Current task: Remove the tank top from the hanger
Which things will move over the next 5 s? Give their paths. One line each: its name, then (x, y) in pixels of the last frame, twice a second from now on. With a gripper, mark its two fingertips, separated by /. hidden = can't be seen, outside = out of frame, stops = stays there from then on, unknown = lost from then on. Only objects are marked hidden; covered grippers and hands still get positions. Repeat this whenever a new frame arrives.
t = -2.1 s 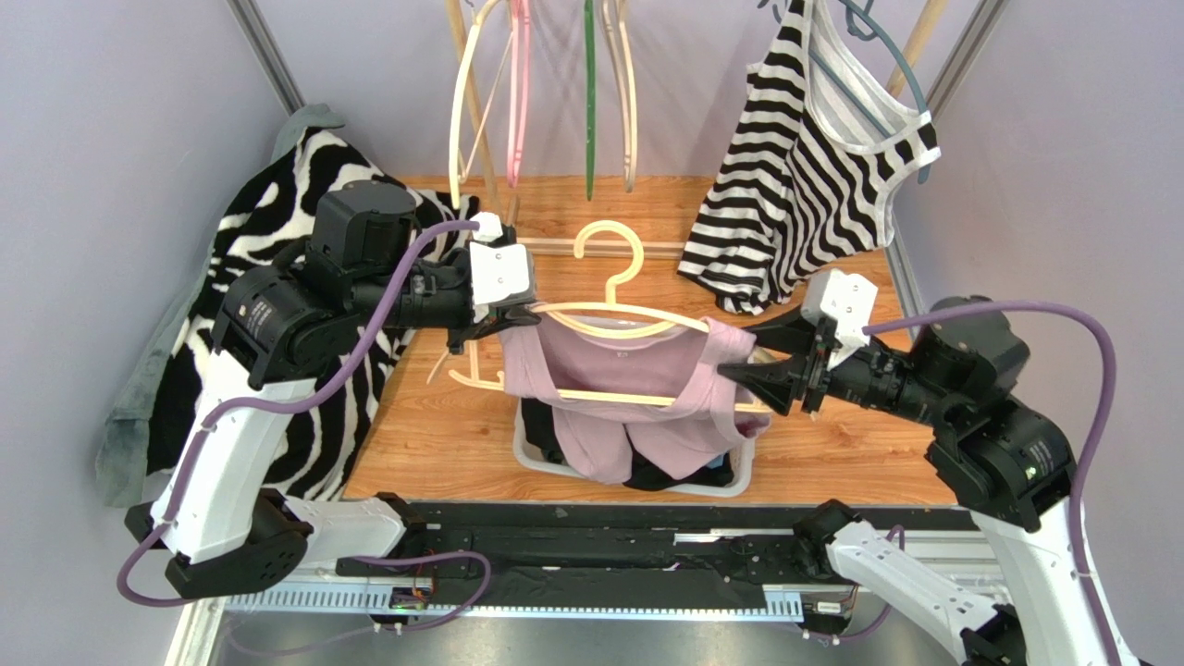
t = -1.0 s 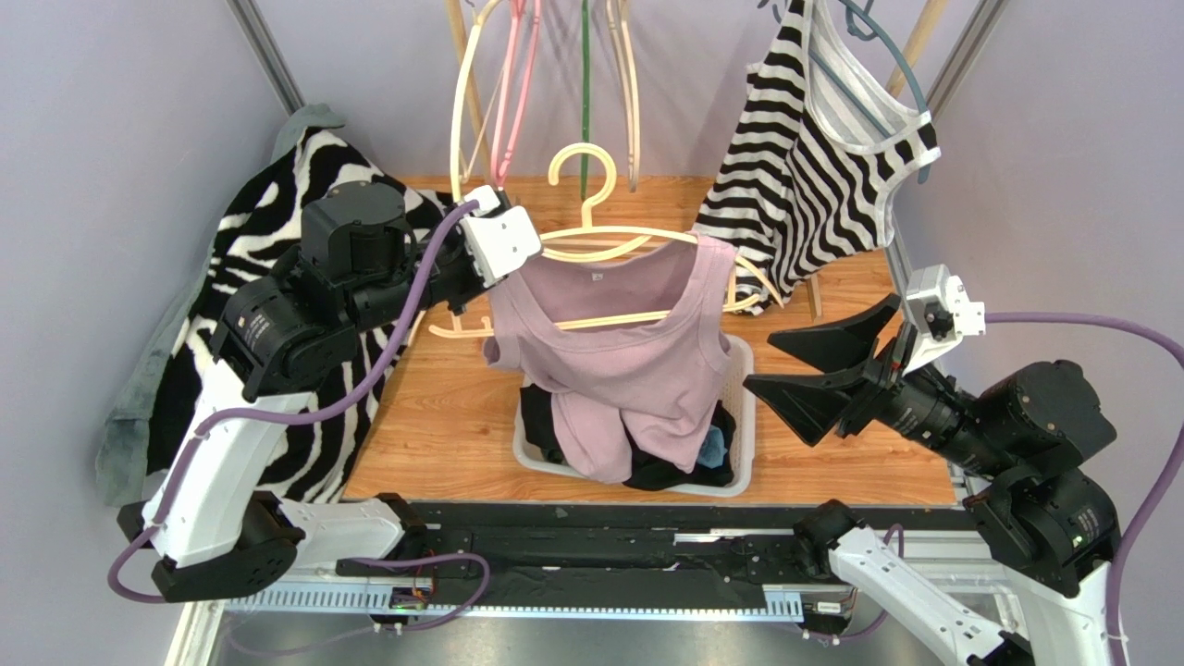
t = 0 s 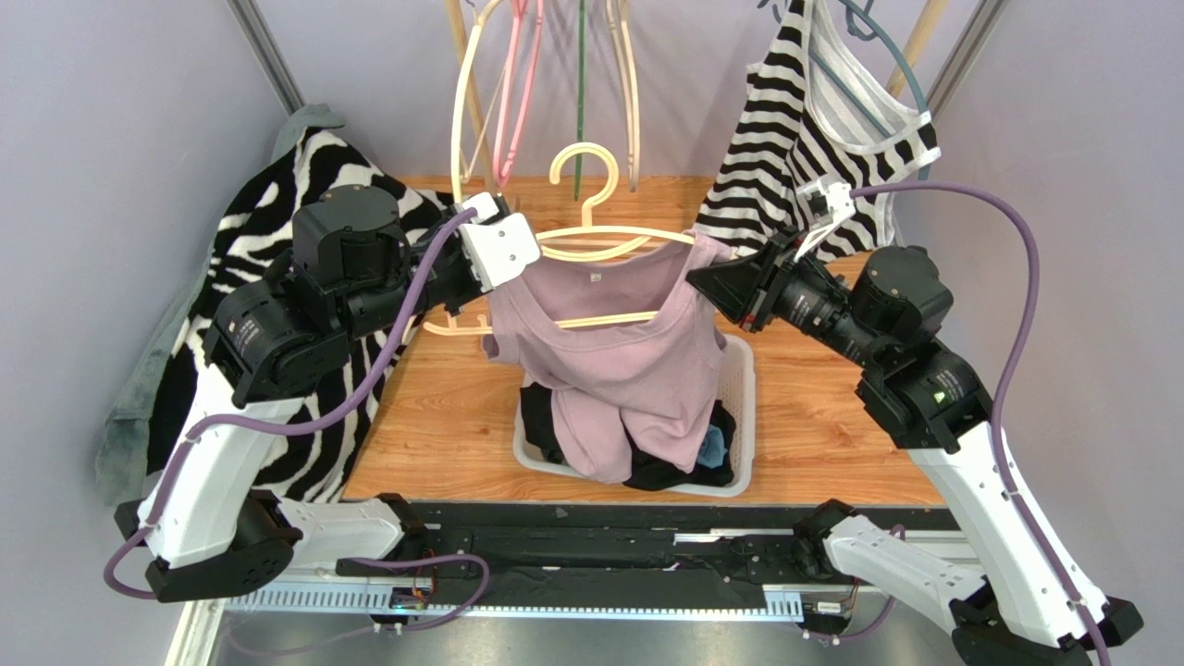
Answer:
mauve tank top: (612, 352) (627, 357) (617, 361) (605, 370) (603, 383) (599, 397) (599, 395) (598, 392) (601, 392) (610, 369) (623, 377)
cream plastic hanger: (594, 265) (592, 281) (562, 282) (567, 273) (601, 292) (619, 315) (611, 319) (608, 322) (650, 331) (726, 318) (756, 343)
robot's left gripper: (514, 245)/(515, 247) (510, 262)/(511, 264) (465, 267)/(466, 269) (470, 244)/(472, 246) (523, 263)/(524, 265) (549, 277)/(549, 279) (538, 274)/(538, 276) (520, 274)/(521, 277) (547, 206)/(570, 288) (525, 232)/(553, 314) (590, 314)/(604, 373)
robot's right gripper: (689, 274)/(690, 273) (752, 269)/(752, 269) (759, 293)/(759, 293) (755, 347)/(755, 347) (773, 370)/(825, 332) (712, 353)/(746, 296) (696, 367)/(715, 324) (702, 377)/(705, 368) (767, 395)/(773, 384) (840, 400)/(850, 391) (880, 429)/(890, 418)

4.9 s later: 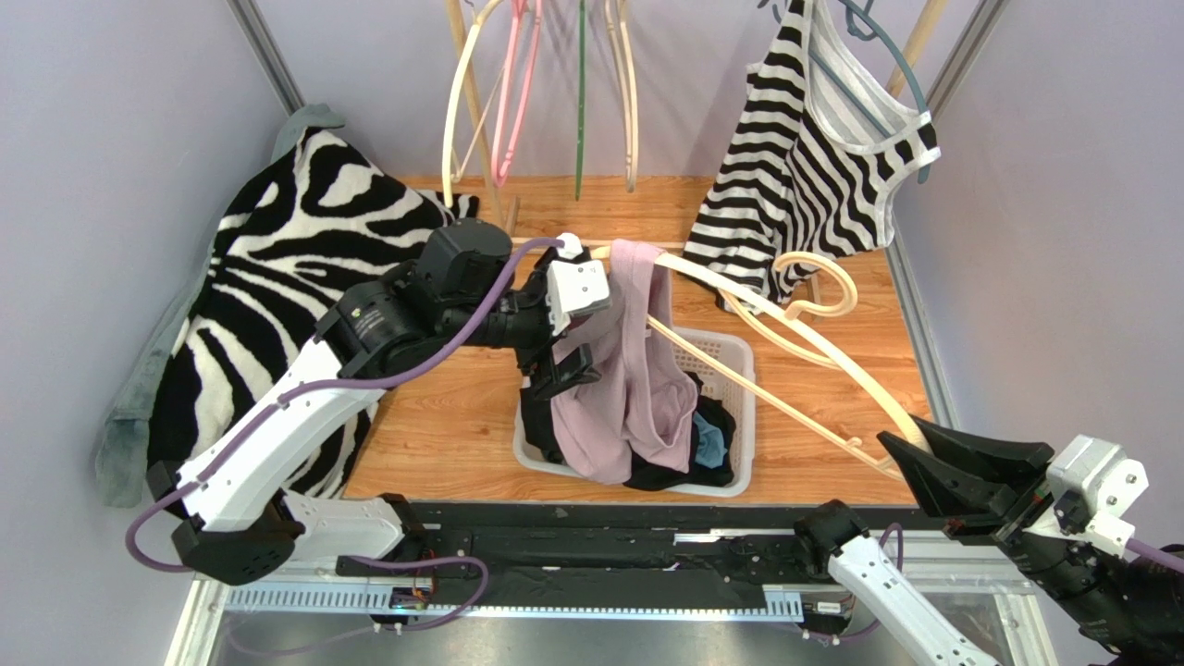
mauve tank top: (623, 376) (617, 386) (609, 391) (605, 404) stops
cream plastic hanger: (757, 342) (765, 346) (848, 302) (800, 155) (728, 81) (729, 59) (694, 52) (673, 57) (692, 77) (675, 83) (688, 83)
robot's left gripper: (586, 312)/(601, 377) (591, 326)/(591, 326) (539, 285)/(539, 285) (616, 281)/(626, 354) (585, 271)/(599, 347) (562, 286)/(575, 363) (558, 289)/(571, 366) (555, 289)/(568, 366) (550, 281)/(565, 358) stops
robot's right gripper: (879, 428)/(890, 417) (893, 441)/(903, 431) (962, 430)/(976, 423) (879, 240)/(894, 237) (770, 134)/(783, 132) (777, 103)/(791, 102) (742, 96)/(755, 94) (713, 118)/(725, 116) (800, 83)/(864, 86) (893, 69)/(940, 98) (871, 78)/(910, 96)

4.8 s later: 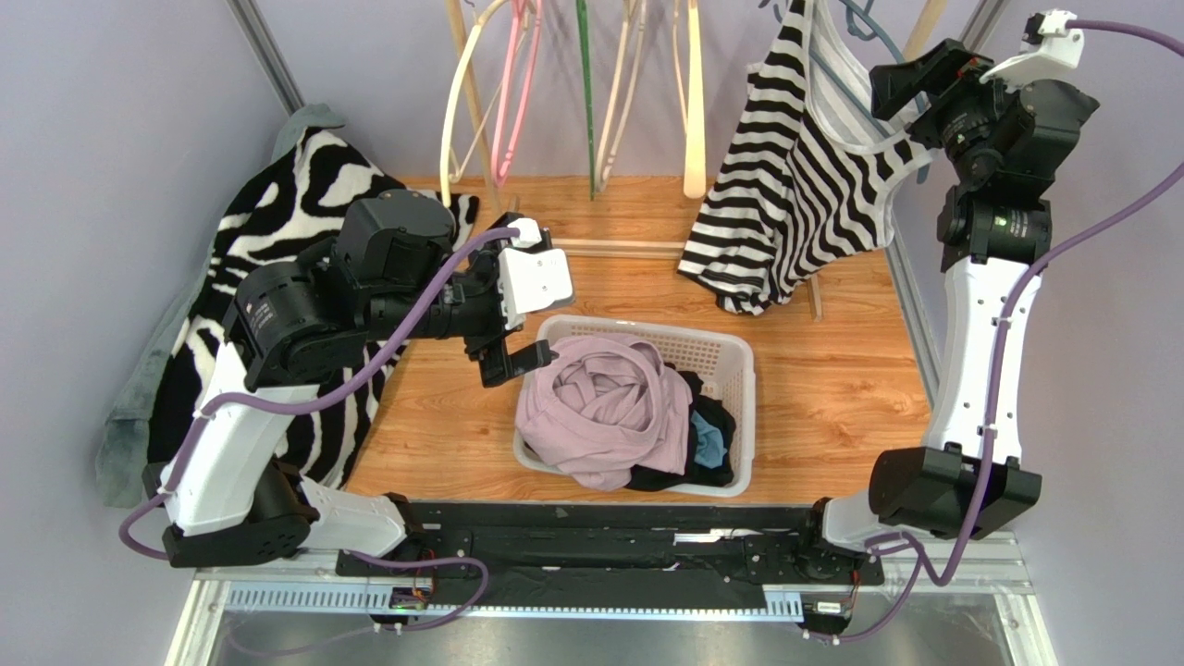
black-and-white striped tank top: (808, 170) (783, 172) (759, 168) (748, 161) (776, 238) (784, 166) (701, 262) (671, 344) (660, 373) (655, 387) (656, 392)
blue-grey hanger: (857, 67) (847, 68) (809, 63) (803, 61) (810, 166) (888, 117) (766, 158) (682, 280) (645, 322) (634, 343) (623, 355)
robot's left gripper: (543, 277)/(560, 355) (542, 272)/(560, 350) (538, 270)/(557, 347) (530, 269)/(550, 347) (528, 267)/(549, 344) (524, 265)/(546, 343) (505, 268)/(527, 349) (456, 254)/(484, 343) (472, 234)/(499, 327) (558, 319)/(548, 390) (582, 311)/(573, 380)
robot's right gripper: (878, 67)/(926, 90) (842, 94)/(853, 97) (804, 85)/(809, 86) (805, 70)/(810, 71) (811, 214)/(816, 214) (906, 217)/(911, 211) (817, 252)/(821, 247) (771, 362)/(773, 355) (737, 375)/(737, 369) (725, 387)/(725, 382) (705, 395)/(705, 389)

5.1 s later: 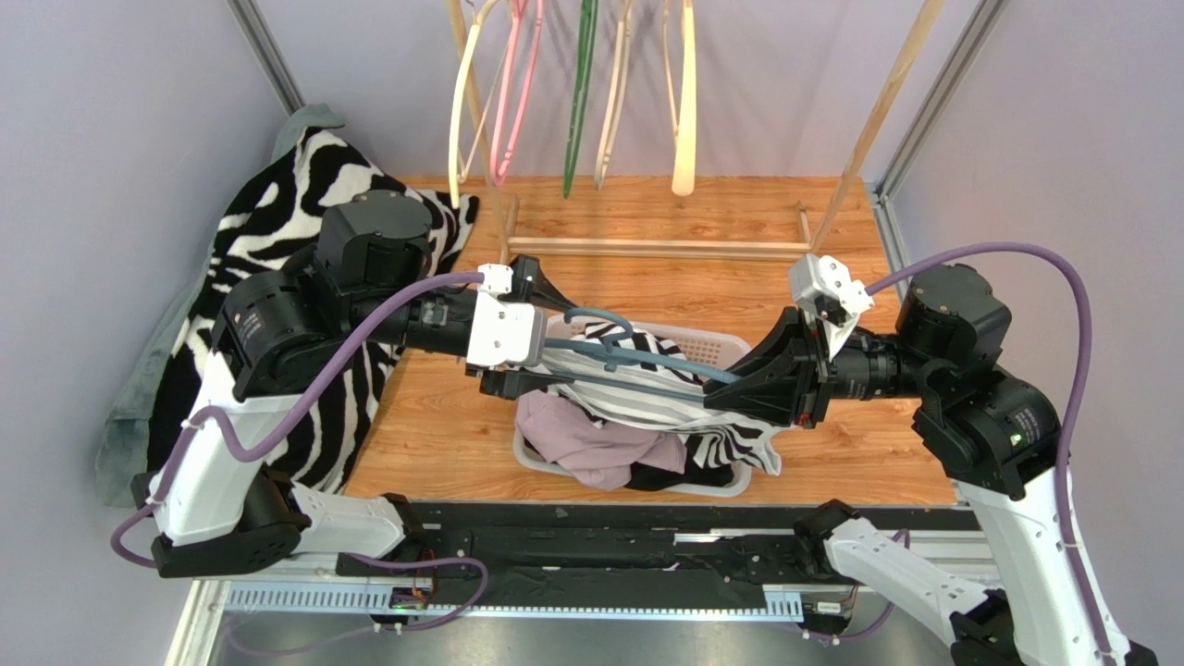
black-and-white striped tank top: (657, 392) (653, 392) (654, 387) (659, 376) (660, 372) (668, 368) (628, 367) (619, 370) (620, 367) (628, 364) (629, 367)
blue-grey hanger: (622, 357) (620, 354) (619, 335) (618, 317) (618, 316) (610, 323) (602, 318) (618, 333) (629, 340) (678, 339) (710, 374)
robot's left gripper: (585, 315)/(575, 382) (581, 352)/(581, 352) (580, 330)/(580, 331) (579, 315)/(579, 315) (580, 315)/(580, 315) (563, 319)/(563, 320) (544, 318)/(544, 319) (576, 327)/(576, 328) (582, 340)/(581, 341) (569, 260)/(577, 344) (564, 300)/(570, 368)
robot's right gripper: (702, 398)/(702, 392) (691, 393)/(691, 387) (746, 340)/(784, 291) (742, 375)/(771, 348) (739, 349)/(739, 349) (821, 311)/(821, 311) (734, 358)/(768, 343) (765, 386)/(791, 334) (710, 355)/(712, 348) (774, 367)/(776, 363) (806, 428)/(808, 424)

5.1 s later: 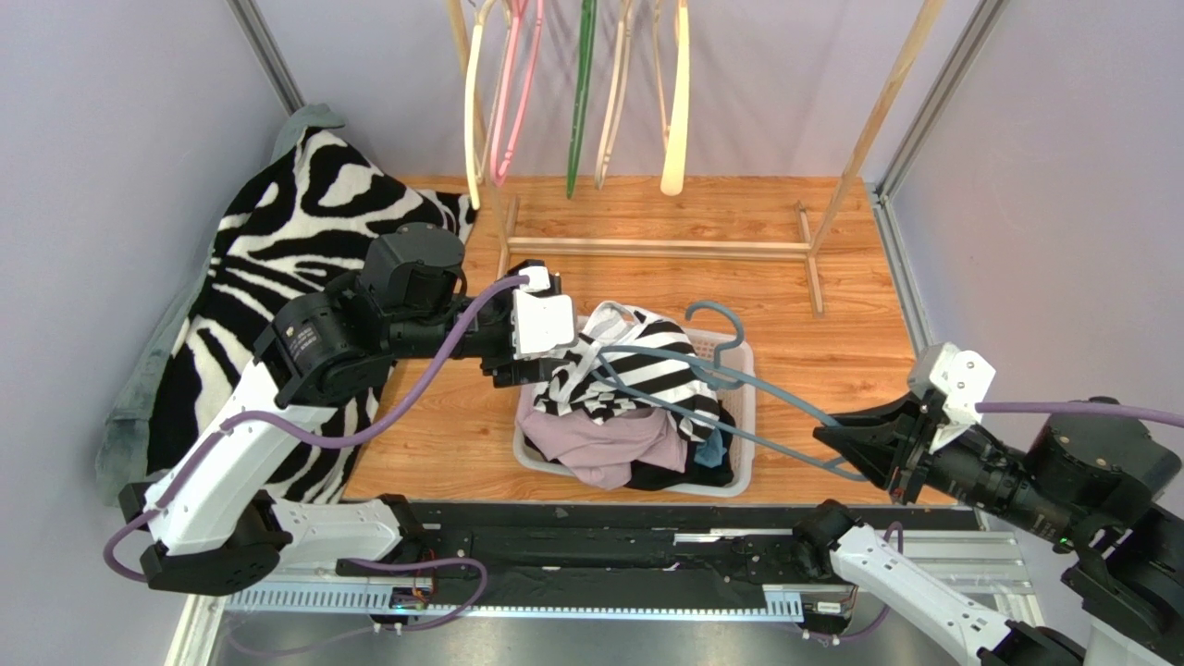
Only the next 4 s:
cream plastic hanger: (673, 83) (688, 83) (680, 83) (685, 83) (682, 83) (677, 83) (686, 82) (692, 80) (698, 80)
blue-grey hanger: (718, 388) (817, 312) (872, 242) (841, 112) (794, 75) (779, 55) (763, 51) (754, 57) (762, 62)
robot's left gripper: (565, 307)/(570, 363) (573, 344)/(575, 392) (592, 399)/(587, 441) (593, 430)/(577, 490) (570, 322)/(566, 406) (514, 311)/(522, 396) (504, 317)/(513, 399) (495, 294)/(514, 372) (449, 251)/(492, 309)
robot's right gripper: (814, 425)/(816, 422) (898, 375)/(902, 373) (951, 329)/(955, 327) (817, 160)/(821, 160) (841, 95)/(846, 95) (800, 73)/(804, 73) (788, 64)/(792, 64) (767, 103)/(792, 104) (784, 217)/(849, 221)

